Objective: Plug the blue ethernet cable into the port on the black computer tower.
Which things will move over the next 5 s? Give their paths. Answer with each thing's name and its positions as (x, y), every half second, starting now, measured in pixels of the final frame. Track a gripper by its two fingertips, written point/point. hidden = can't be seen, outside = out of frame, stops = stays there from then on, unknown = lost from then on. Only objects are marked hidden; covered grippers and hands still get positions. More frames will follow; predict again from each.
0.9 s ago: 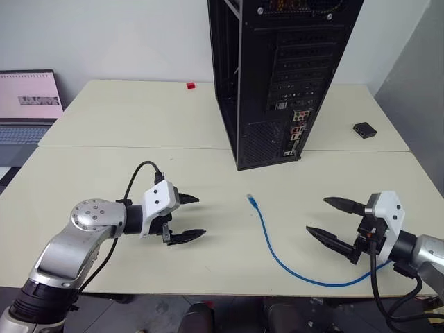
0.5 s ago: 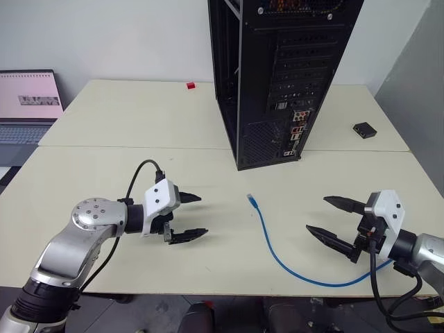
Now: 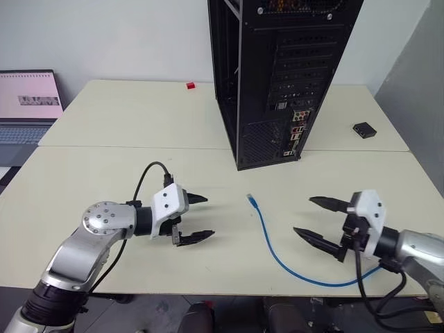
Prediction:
blue ethernet cable: (312, 281) (312, 281) (312, 281) (314, 279) (315, 276) (316, 273) (317, 275) (319, 274) (324, 266) (326, 262) (326, 261)
left gripper: (207, 200)/(214, 232) (214, 196)/(220, 229) (216, 197)/(221, 230) (221, 196)/(225, 227) (227, 201)/(228, 223) (232, 206)/(231, 220) (233, 211)/(233, 218) (239, 208)/(237, 216) (243, 199)/(240, 208) (242, 193)/(240, 202) (238, 191)/(237, 203)
right gripper: (309, 198)/(293, 228) (272, 193)/(254, 214) (263, 198)/(249, 210) (255, 203)/(253, 207) (247, 206)/(245, 211) (239, 210)/(238, 215) (242, 209)/(241, 222) (252, 202)/(246, 223) (255, 194)/(247, 215) (251, 192)/(244, 206) (249, 192)/(245, 199)

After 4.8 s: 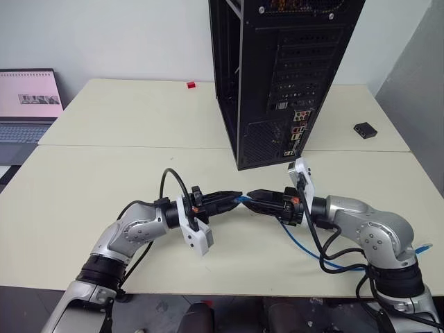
blue ethernet cable: (326, 261) (327, 260) (327, 260) (331, 249) (334, 239) (337, 229) (336, 229) (335, 229) (334, 228) (329, 226) (326, 224)
left gripper: (242, 193)/(240, 202) (232, 189)/(233, 205) (223, 186)/(226, 208) (225, 180)/(234, 202) (234, 176)/(246, 196) (243, 171)/(258, 189) stops
right gripper: (247, 194)/(243, 202) (252, 189)/(249, 195) (258, 184)/(255, 188) (275, 164)/(273, 167) (288, 149)/(285, 151) (300, 134)/(298, 136) (301, 135)/(298, 137) (300, 135)/(298, 138) (299, 134)/(296, 137) (295, 131)/(292, 134) (292, 129)/(289, 132)

